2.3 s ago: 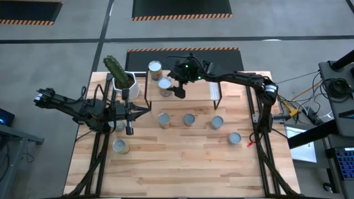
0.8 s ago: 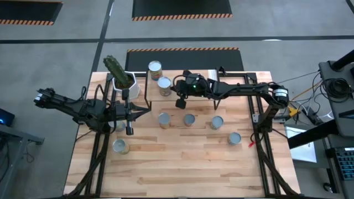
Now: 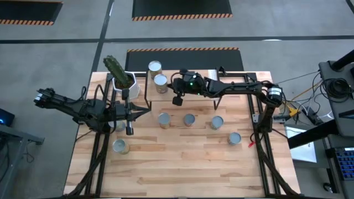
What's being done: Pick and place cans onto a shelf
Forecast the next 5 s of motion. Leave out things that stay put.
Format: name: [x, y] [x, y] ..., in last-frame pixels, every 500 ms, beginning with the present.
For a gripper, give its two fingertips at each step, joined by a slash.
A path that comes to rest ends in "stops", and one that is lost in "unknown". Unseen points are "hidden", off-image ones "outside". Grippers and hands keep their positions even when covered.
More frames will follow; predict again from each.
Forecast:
robot's right gripper: [167, 85]/[167, 85] [166, 81]/[166, 81] [163, 80]/[164, 79] [163, 81]/[163, 80] [162, 79]/[162, 79] [170, 87]/[170, 87] [189, 120]/[189, 120] [200, 125]/[200, 125] [192, 124]/[192, 124] [190, 124]/[191, 120] [188, 127]/[192, 115]

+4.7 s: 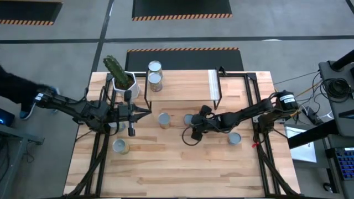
short tin can: [189, 120] [189, 120] [188, 121] [185, 124] [183, 105] [180, 90] stops
robot's right gripper: [189, 125]/[192, 117] [188, 126]/[193, 114] [187, 125]/[190, 117] [184, 129]/[187, 120] [176, 106]/[181, 97] [179, 95]/[184, 86] [179, 96]/[185, 87] [179, 95]/[186, 84] [182, 96]/[187, 87] [186, 105]/[186, 105] [189, 119]/[189, 118]

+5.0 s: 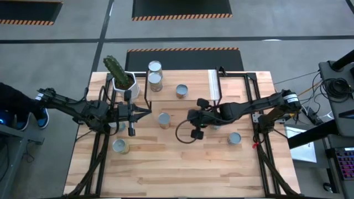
short tin can: [181, 91] [181, 91] [181, 91] [183, 91] [191, 91] [195, 91] [198, 91] [201, 91] stops
robot's left gripper: [152, 111]/[152, 111] [152, 111]/[152, 111] [152, 111]/[152, 111] [152, 111]/[152, 111] [152, 111]/[152, 111] [152, 111]/[152, 111] [152, 111]/[152, 111] [152, 111]/[152, 111] [152, 111]/[152, 111] [156, 112]/[156, 112] [181, 114]/[181, 114]
robot's right gripper: [189, 119]/[189, 118] [184, 105]/[184, 105] [181, 91]/[181, 90] [182, 88]/[182, 88] [193, 90]/[193, 90] [191, 90]/[191, 90] [197, 88]/[197, 88] [199, 89]/[199, 89] [200, 85]/[200, 85] [208, 89]/[208, 89] [212, 87]/[212, 87]

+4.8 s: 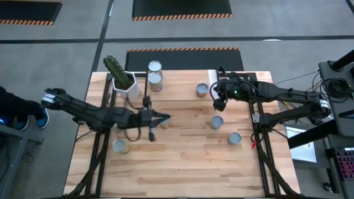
robot's left gripper: [171, 115]/[171, 115] [194, 109]/[194, 109] [200, 100]/[200, 100] [199, 95]/[199, 95] [198, 94]/[198, 94] [196, 92]/[196, 92] [196, 92]/[196, 92] [195, 90]/[195, 90] [194, 89]/[194, 89] [192, 92]/[192, 92] [179, 122]/[179, 122]
robot's right gripper: [213, 89]/[213, 89] [210, 82]/[210, 82] [207, 81]/[207, 81] [207, 84]/[207, 84] [208, 89]/[208, 89] [210, 86]/[210, 86] [206, 87]/[206, 87] [208, 89]/[208, 89] [208, 91]/[208, 91] [211, 91]/[211, 91] [209, 101]/[209, 101]

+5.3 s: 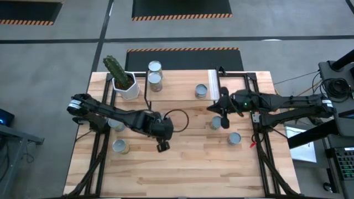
tall can with orange label: hidden [164, 121] [164, 121] [164, 121] [164, 121] [164, 121] [169, 122] [176, 116] [168, 100] [160, 95] [163, 93]
robot's left gripper: [166, 134]/[166, 134] [163, 132]/[166, 136] [160, 118]/[170, 126] [158, 115]/[169, 122] [158, 115]/[169, 122] [159, 116]/[169, 121] [162, 119]/[171, 126] [176, 106]/[183, 117] [171, 87]/[178, 97] [156, 87]/[166, 95] [159, 86]/[169, 93]

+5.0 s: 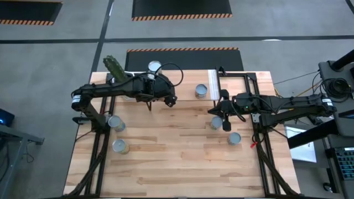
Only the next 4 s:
robot's left gripper: [159, 86]/[169, 93] [161, 85]/[172, 94] [161, 83]/[171, 92] [165, 96]/[171, 109] [160, 126]/[161, 132] [147, 113]/[147, 114] [141, 108]/[141, 108] stops
robot's right gripper: [208, 112]/[208, 112] [208, 112]/[208, 112] [208, 112]/[208, 112] [205, 112]/[205, 112] [192, 109]/[192, 109] [178, 96]/[178, 96] [172, 95]/[172, 95] [169, 94]/[169, 94] [169, 94]/[169, 94]

